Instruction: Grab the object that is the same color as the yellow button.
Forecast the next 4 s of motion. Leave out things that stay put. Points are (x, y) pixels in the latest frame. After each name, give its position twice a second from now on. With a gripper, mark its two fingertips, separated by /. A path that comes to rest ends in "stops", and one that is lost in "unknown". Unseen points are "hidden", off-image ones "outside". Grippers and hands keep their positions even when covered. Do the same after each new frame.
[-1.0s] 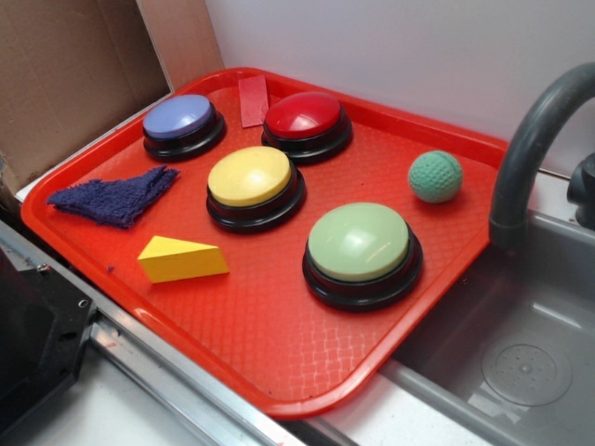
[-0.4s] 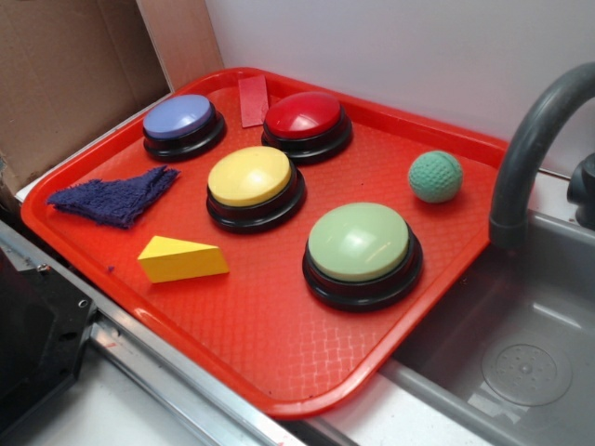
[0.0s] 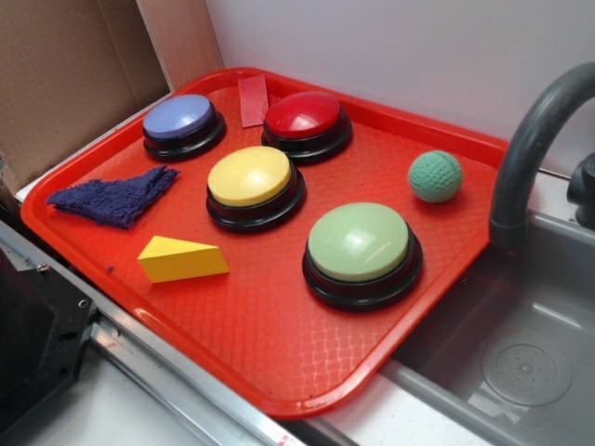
yellow triangular block: (181, 259) (181, 259) (181, 259) (181, 259) (181, 259) (182, 260) (184, 261) (189, 261) (182, 228)
robot's right gripper: outside (160, 106)/(131, 145) (170, 238)/(132, 287) (180, 257)/(155, 307) (173, 200)/(157, 245) (169, 241)/(155, 286) (179, 263)/(168, 305) (195, 272)/(189, 302) (184, 238)/(188, 273)

